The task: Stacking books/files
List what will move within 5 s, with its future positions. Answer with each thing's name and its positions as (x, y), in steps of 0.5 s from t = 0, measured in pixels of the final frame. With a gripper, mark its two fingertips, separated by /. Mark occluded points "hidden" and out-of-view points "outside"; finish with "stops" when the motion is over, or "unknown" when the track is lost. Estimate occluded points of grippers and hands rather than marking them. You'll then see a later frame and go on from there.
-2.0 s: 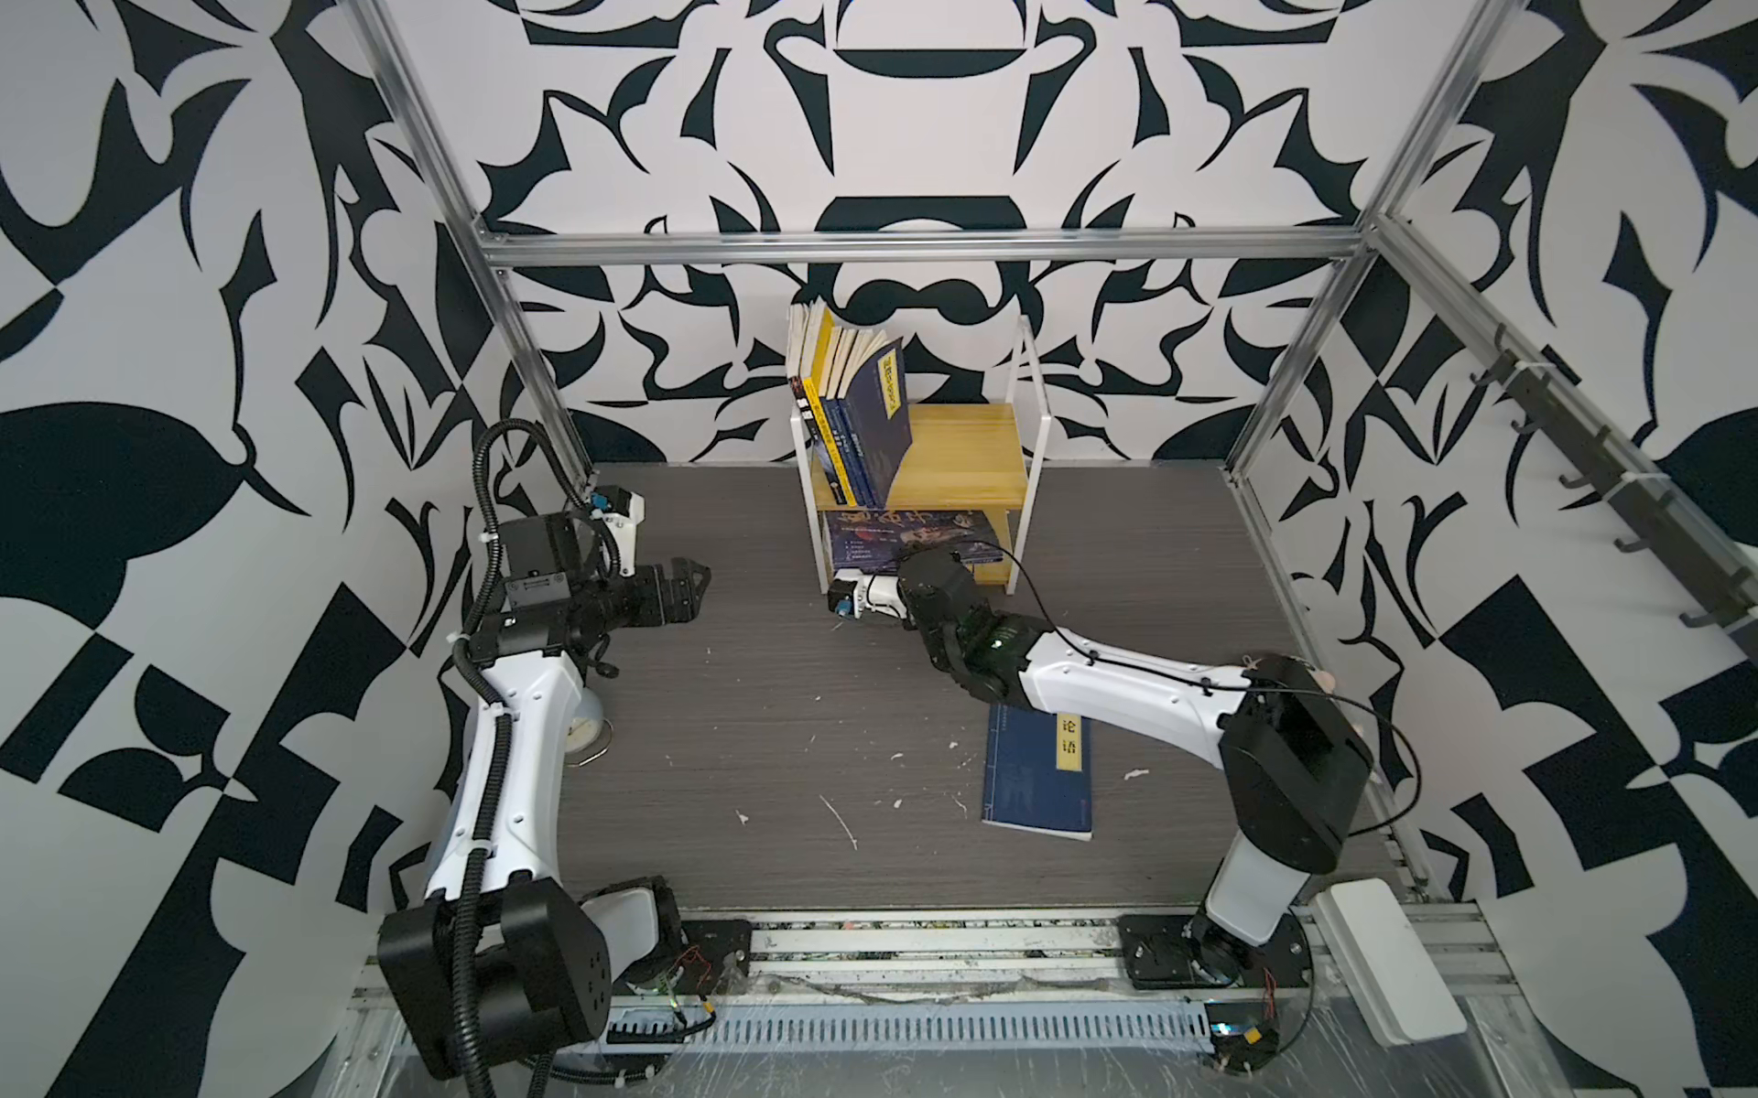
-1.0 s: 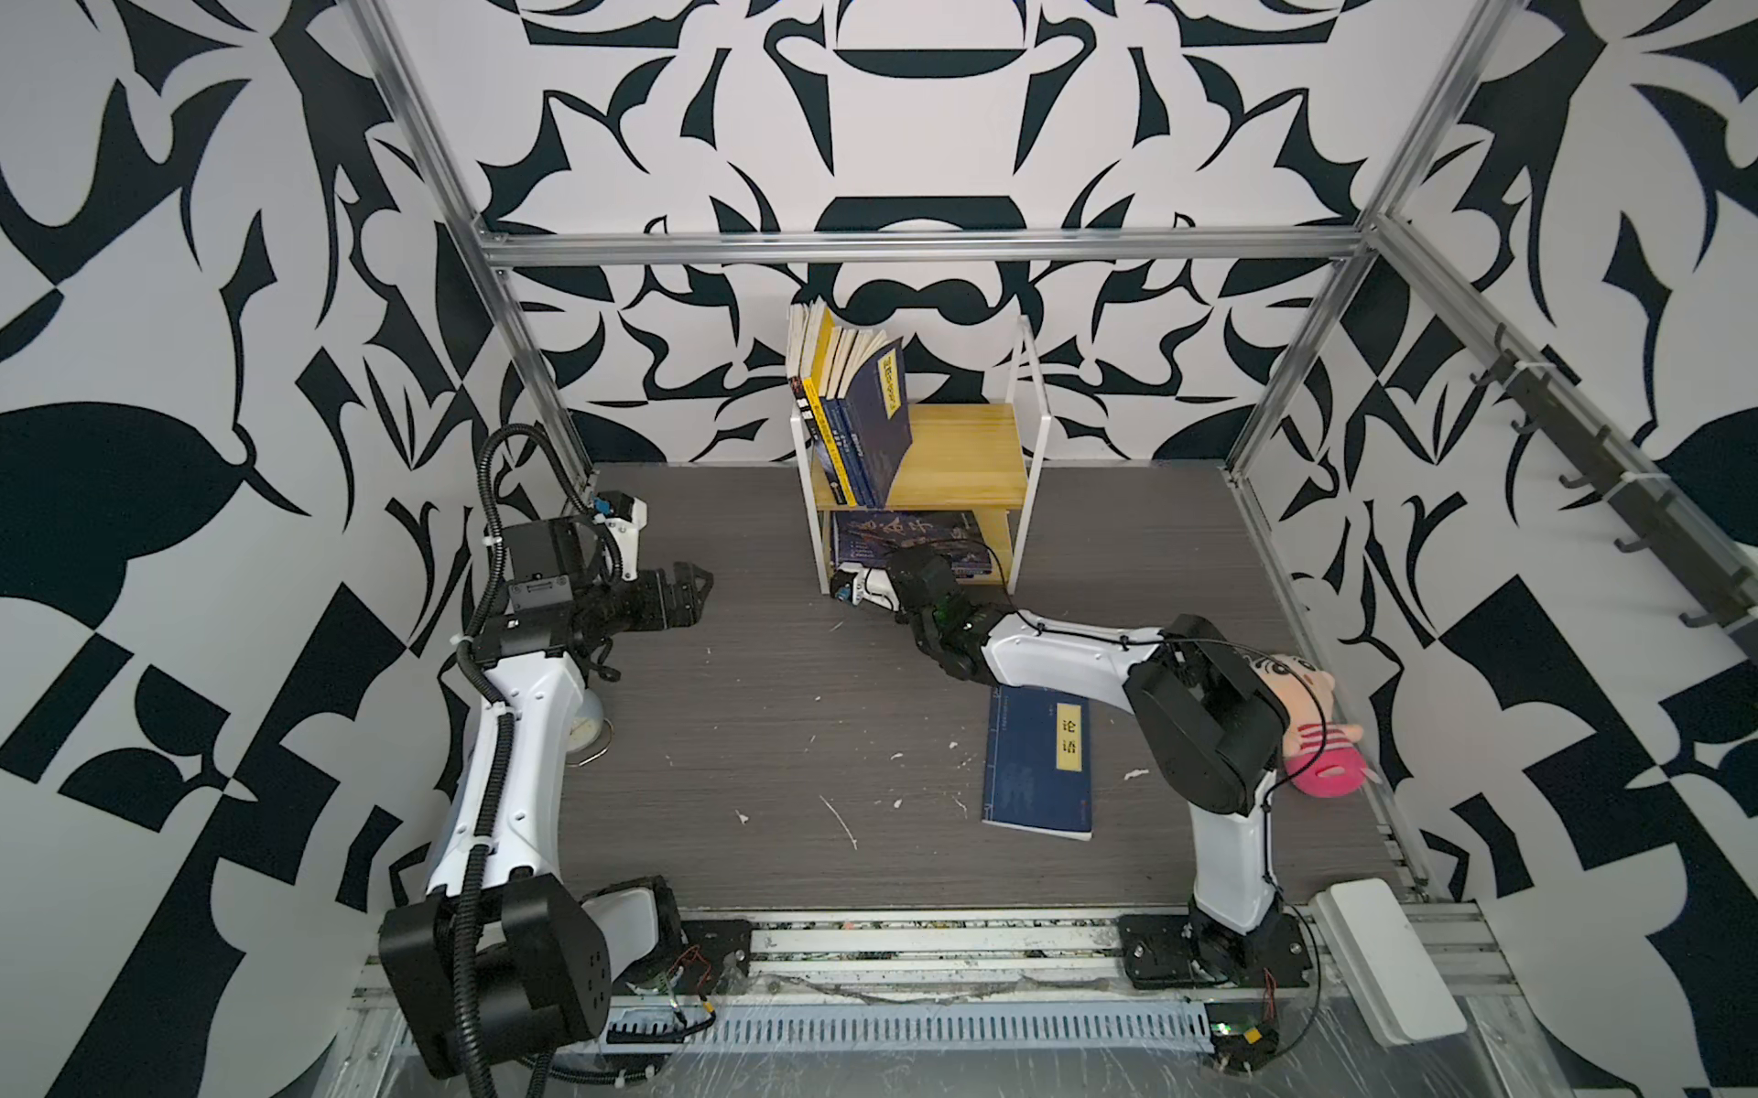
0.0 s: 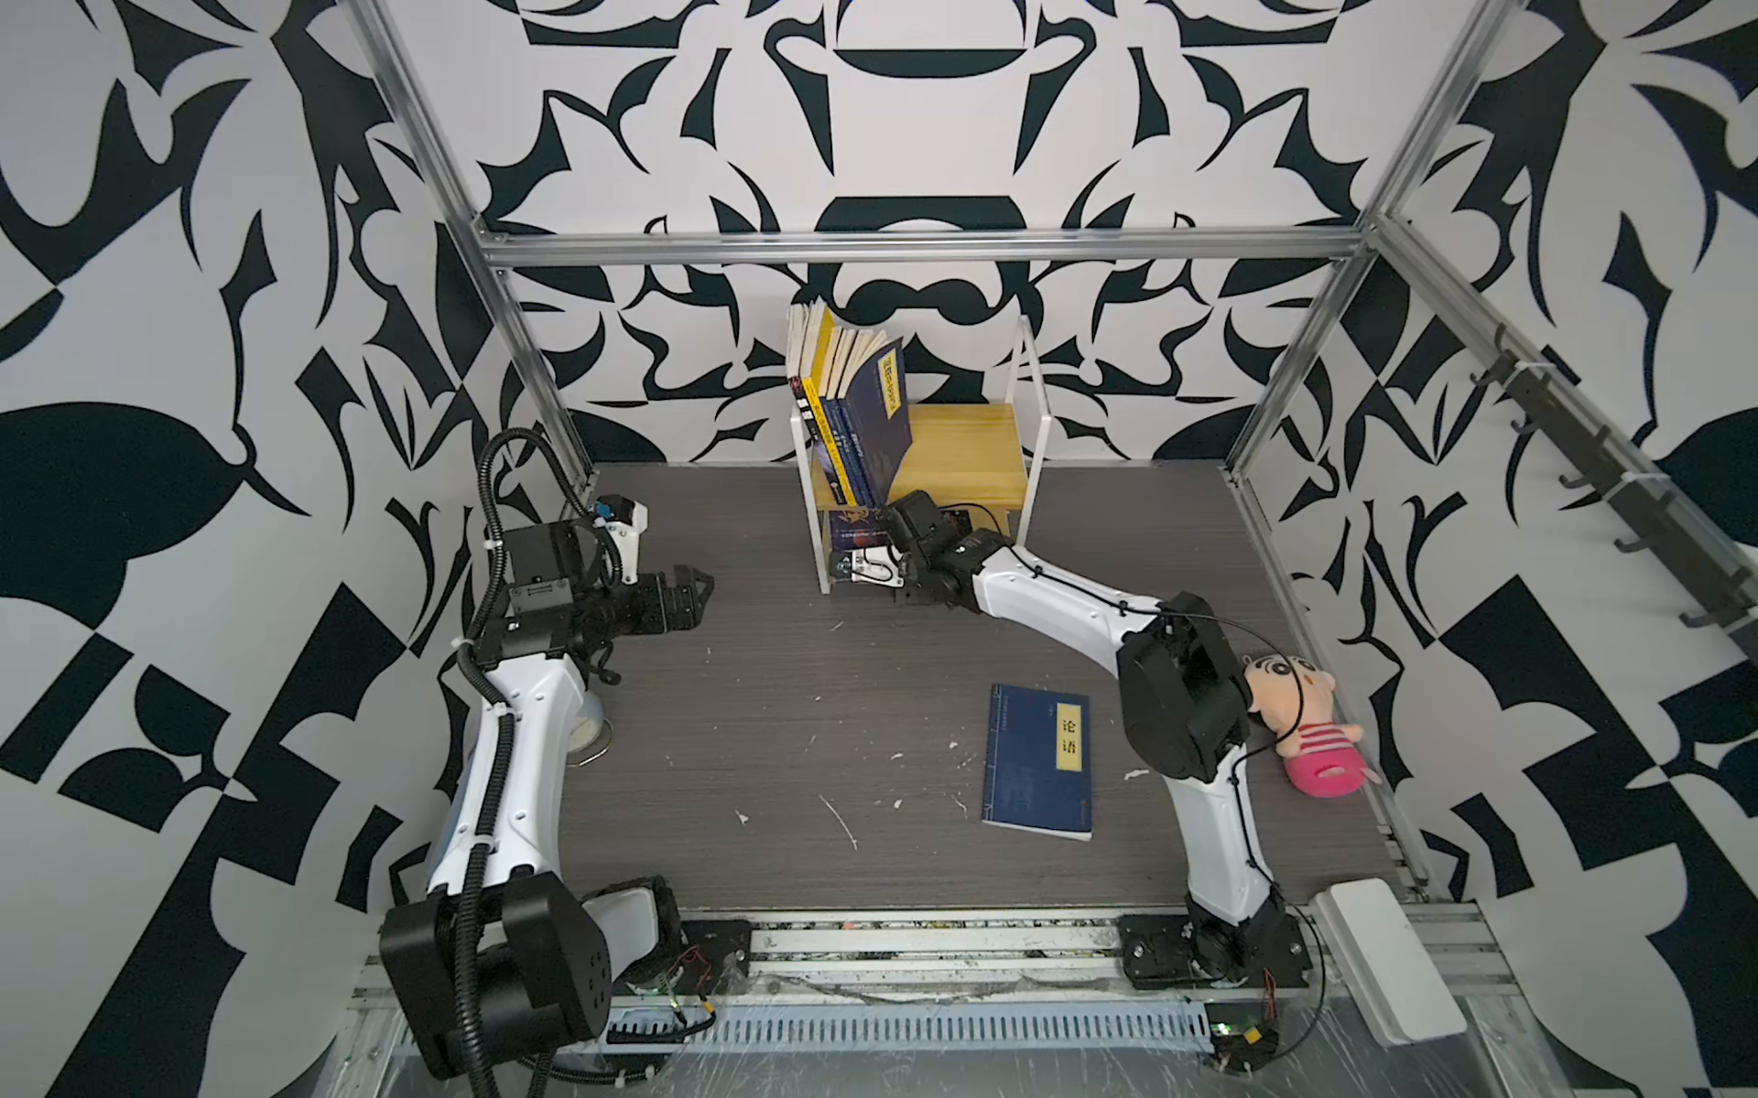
blue book with yellow label: (1038, 760) (1038, 760) (1038, 760) (1038, 760) (1038, 760) (1038, 760) (1038, 760) (1038, 760) (1038, 760) (1028, 756) (976, 734)
robot's left gripper: (641, 586)/(707, 583) (640, 586)/(706, 583) (639, 586)/(705, 582) (640, 586)/(705, 582) (639, 587)/(705, 582) (639, 587)/(704, 582) (639, 587)/(705, 582) (652, 585)/(714, 582) (732, 609)/(783, 603) (770, 637)/(817, 625) (775, 640)/(818, 624)
robot's right gripper: (904, 574)/(904, 547) (895, 576)/(897, 552) (886, 564)/(887, 547) (897, 560)/(898, 543) (905, 560)/(906, 544) (906, 557)/(907, 545) (907, 556)/(908, 546) (936, 576)/(951, 546) (1033, 672)/(1063, 670) (1059, 764)/(1084, 771) (976, 740)/(998, 747)

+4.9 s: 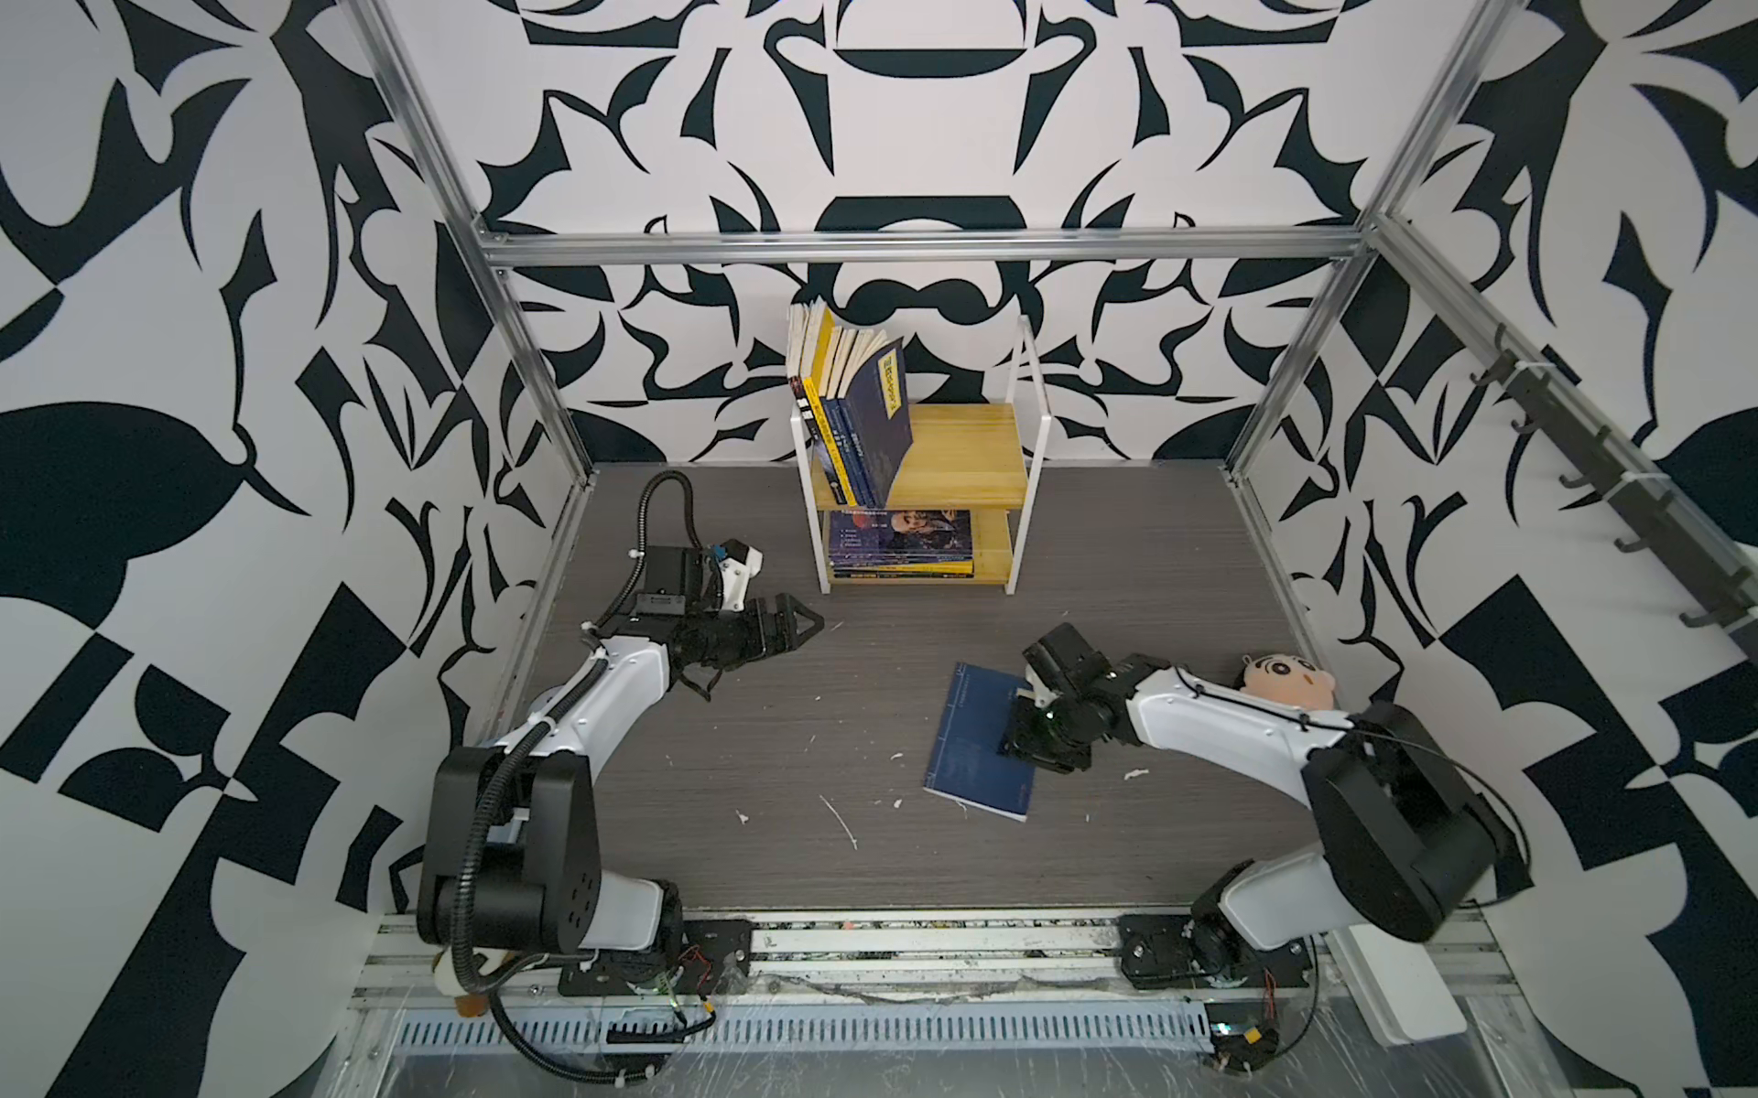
blue book with yellow label: (986, 738) (949, 721) (916, 712) (882, 707) (882, 708) (881, 707) (879, 703) (862, 689) (857, 689) (827, 673) (798, 657)
robot's left gripper: (774, 637)/(818, 622) (790, 653)/(833, 635) (811, 677)/(848, 653) (825, 681)/(857, 657) (827, 680)/(858, 656) (828, 679)/(859, 655) (831, 677)/(857, 655) (828, 657)/(845, 641) (823, 658)/(853, 637) (823, 663)/(857, 646) (867, 662)/(883, 649)
robot's right gripper: (998, 754)/(1020, 761) (1017, 739)/(1037, 749) (942, 697)/(959, 705) (956, 706)/(972, 713) (921, 705)/(939, 712) (936, 693)/(957, 699) (912, 708)/(925, 711) (896, 706)/(907, 710) (894, 704)/(904, 708) (894, 702)/(901, 706) (880, 684)/(889, 687)

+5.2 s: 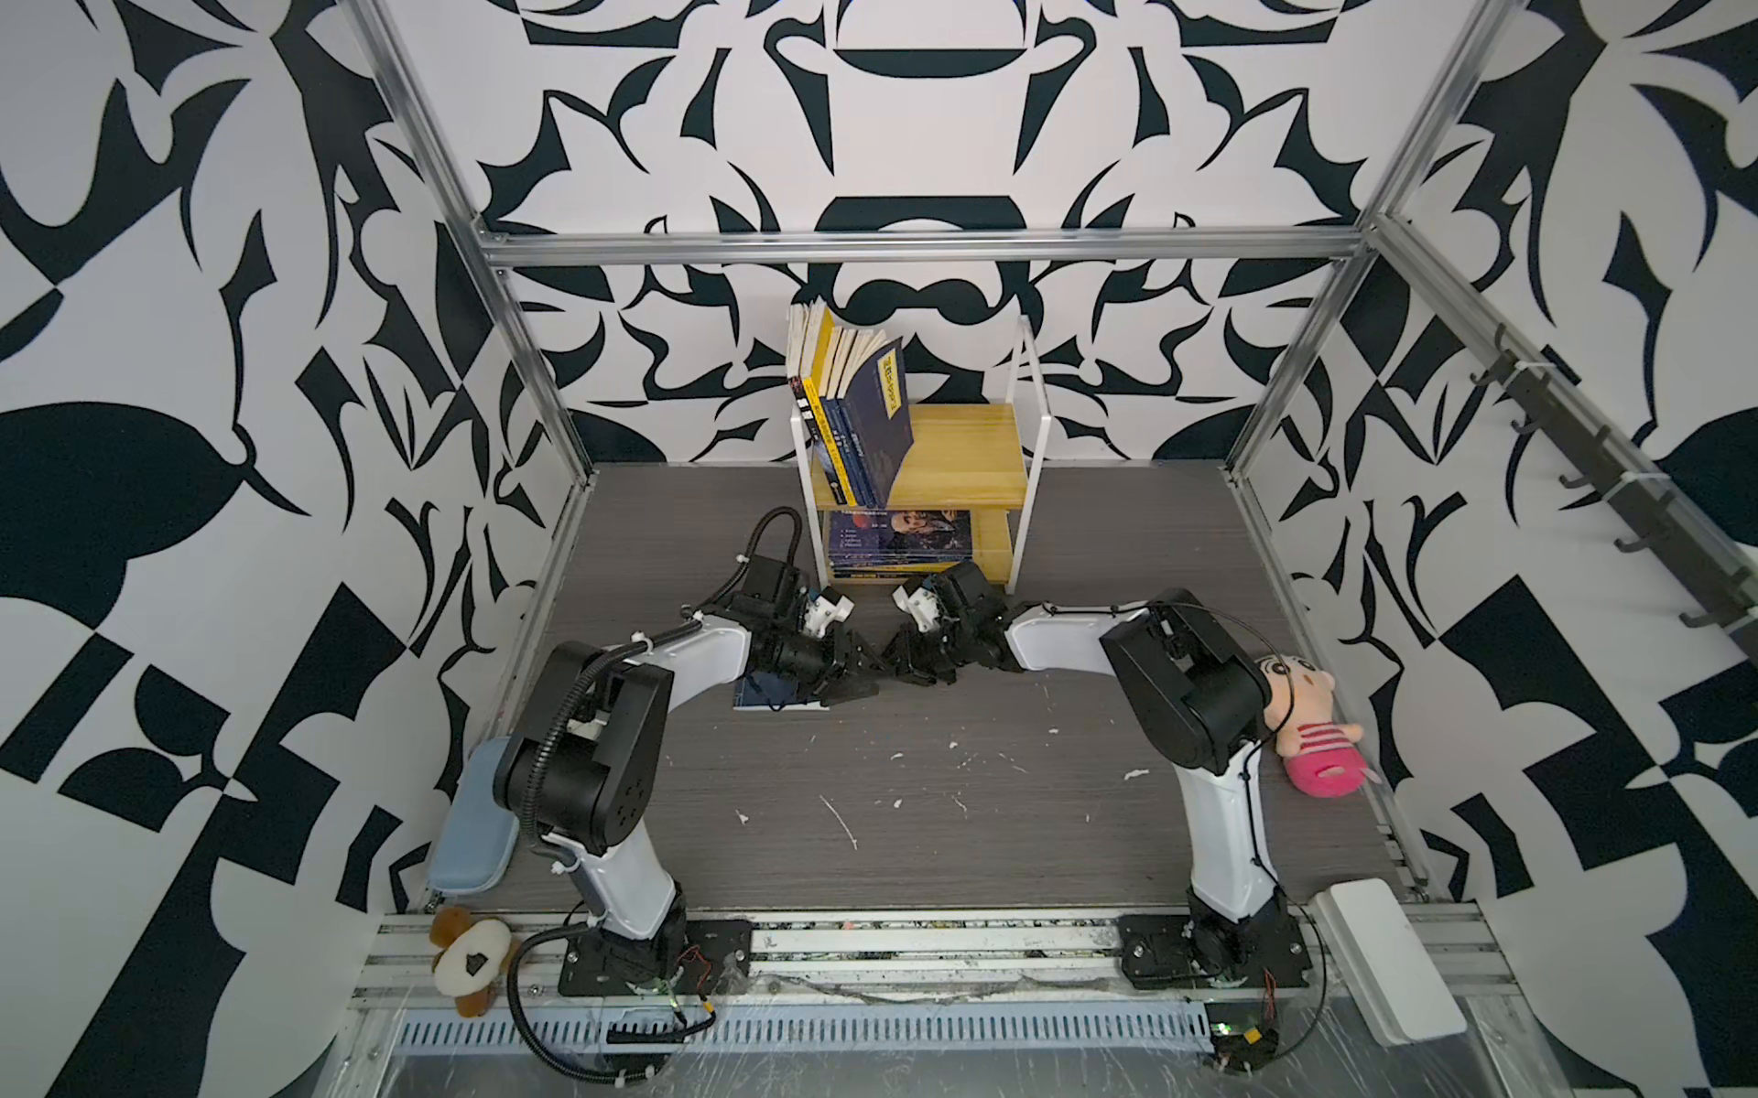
blue book with yellow label: (786, 651) (786, 651) (786, 651) (819, 664) (830, 667) (827, 681) (842, 676) (851, 670) (849, 664) (832, 658) (780, 640)
robot's left gripper: (875, 686)/(890, 672) (713, 648)/(747, 613) (733, 630)/(758, 601) (768, 654)/(790, 629) (784, 661)/(803, 638) (787, 662)/(806, 640) (786, 665)/(811, 636) (748, 617)/(784, 589) (793, 615)/(818, 610) (814, 616)/(816, 616) (738, 603)/(741, 601)
robot's right gripper: (875, 672)/(881, 674) (873, 661)/(894, 669) (823, 632)/(850, 641) (834, 629)/(851, 637) (815, 630)/(826, 639) (819, 647)/(838, 658) (850, 663)/(854, 664) (868, 641)/(869, 641) (861, 636)/(862, 635) (861, 640)/(875, 628) (843, 646)/(877, 606)

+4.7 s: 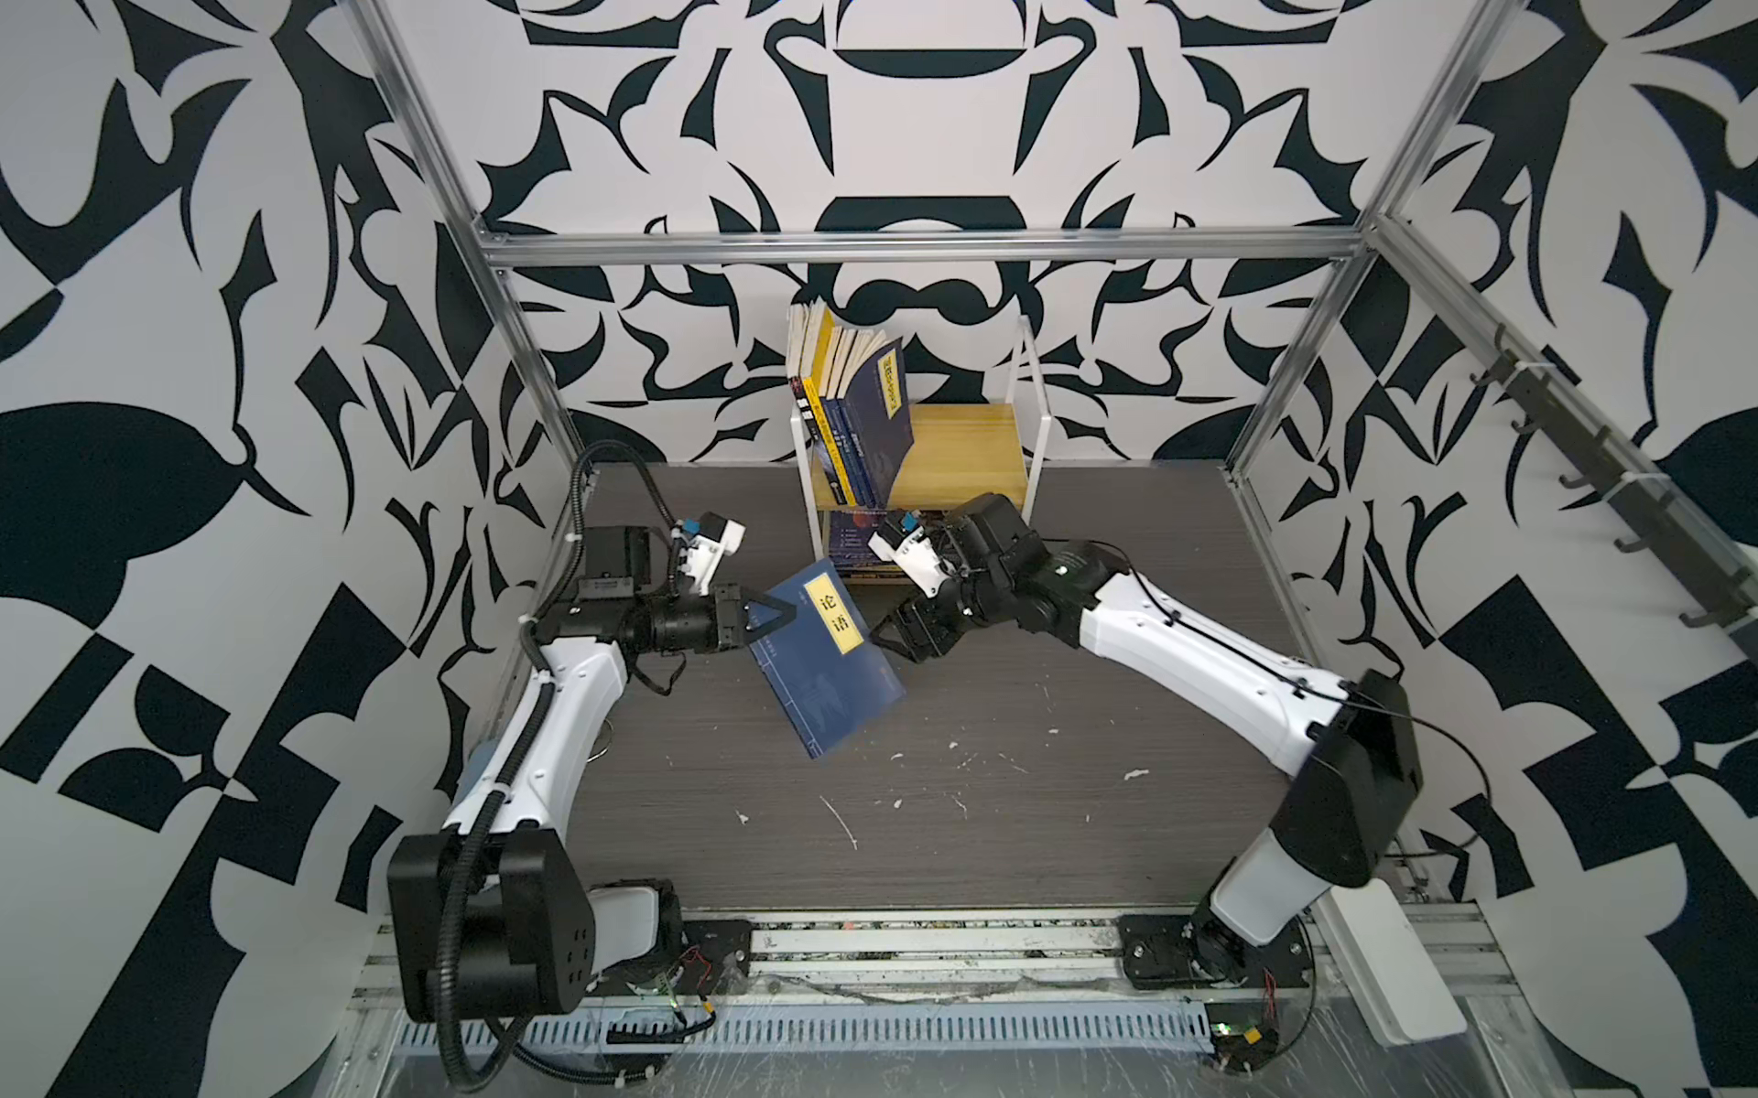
blue book with yellow label: (821, 656) (753, 629) (746, 626) (740, 624) (810, 569) (915, 471) (901, 429) (897, 414) stops
robot's left gripper: (788, 613)/(791, 612) (719, 601)/(722, 598) (712, 600)/(714, 597) (707, 599)/(710, 595) (670, 608)/(704, 568) (644, 609)/(697, 585) stops
robot's right gripper: (869, 639)/(898, 612) (781, 660)/(816, 617) (715, 660)/(746, 621) (727, 642)/(728, 641) (827, 606)/(827, 604) (979, 447)/(980, 446) (923, 449)/(925, 448) (915, 442)/(916, 442) (900, 441)/(901, 441) (894, 450)/(902, 448) (889, 473)/(895, 471)

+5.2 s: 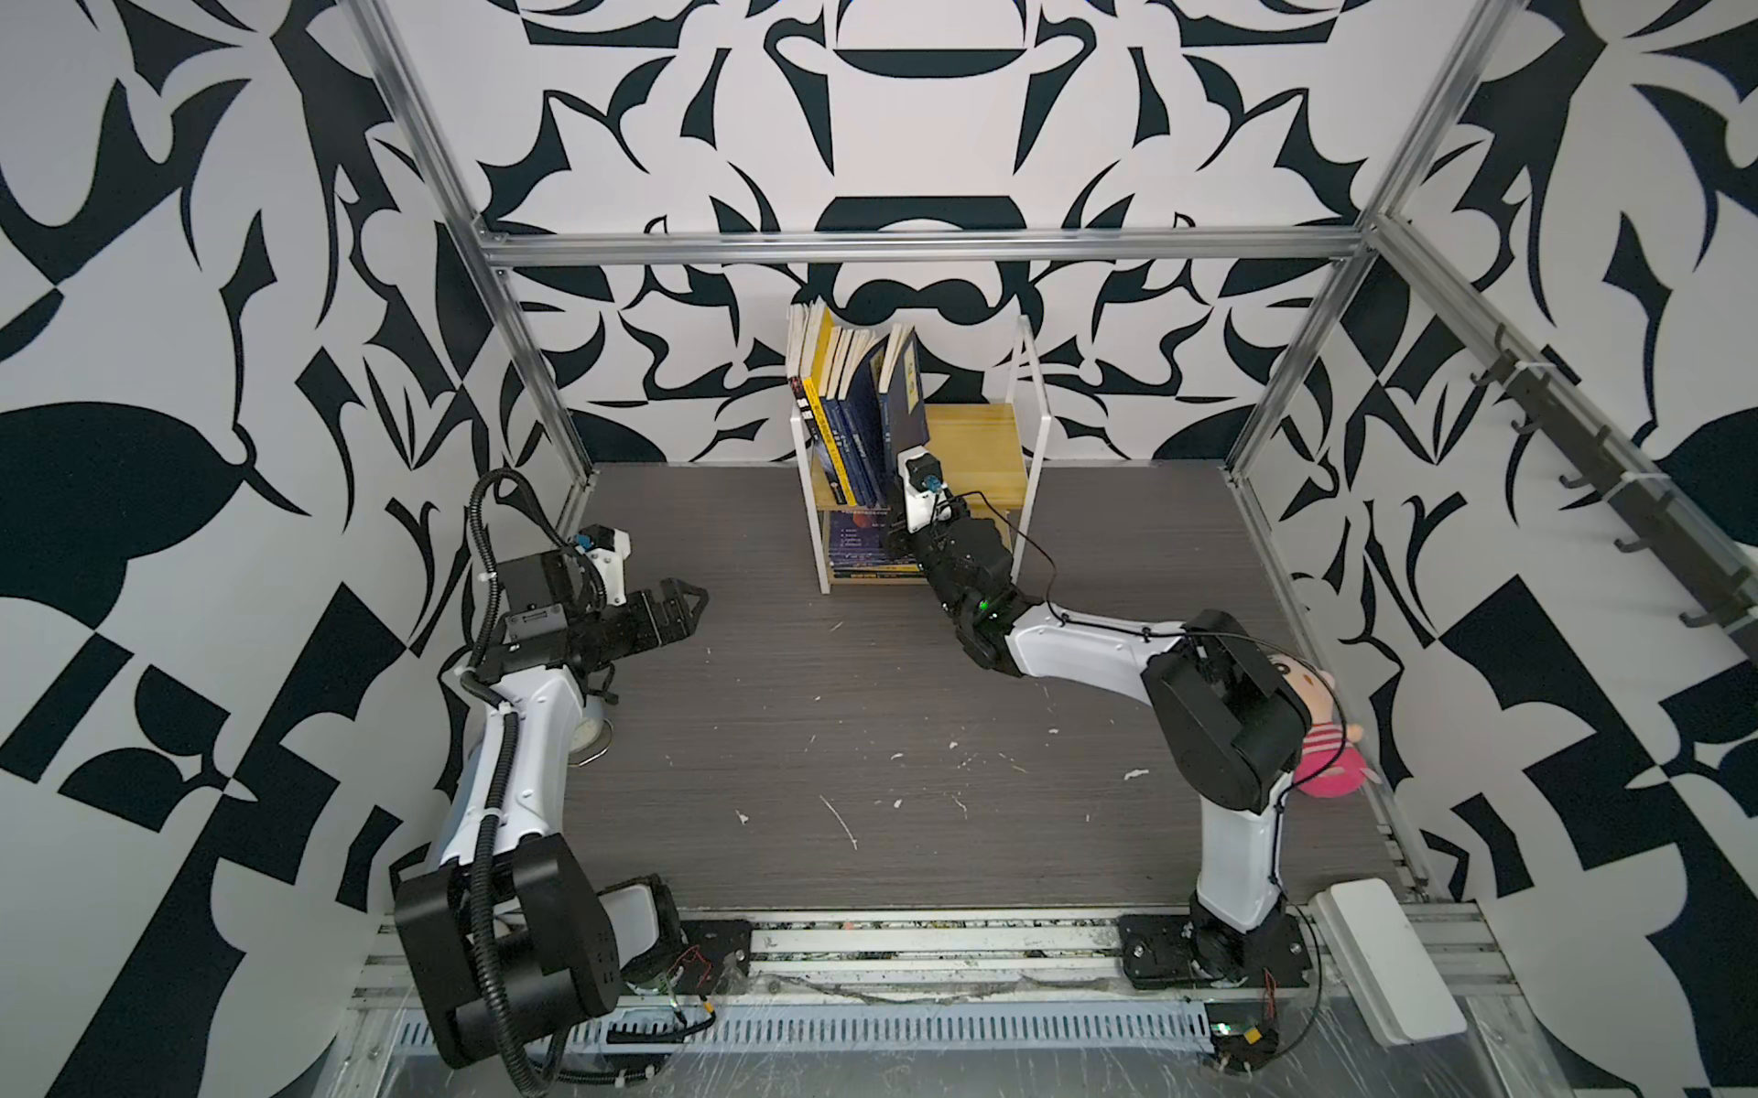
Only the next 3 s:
robot's left gripper: (645, 614)/(701, 597) (645, 614)/(701, 597) (641, 614)/(699, 598) (637, 629)/(700, 624) (665, 641)/(726, 641) (639, 620)/(702, 611) (637, 622)/(701, 612)
robot's right gripper: (882, 478)/(892, 474) (900, 513)/(923, 499) (945, 445)/(958, 440) (981, 505)/(1052, 479) (1093, 619)/(1167, 609) (1126, 635)/(1195, 639) (1118, 628)/(1186, 634)

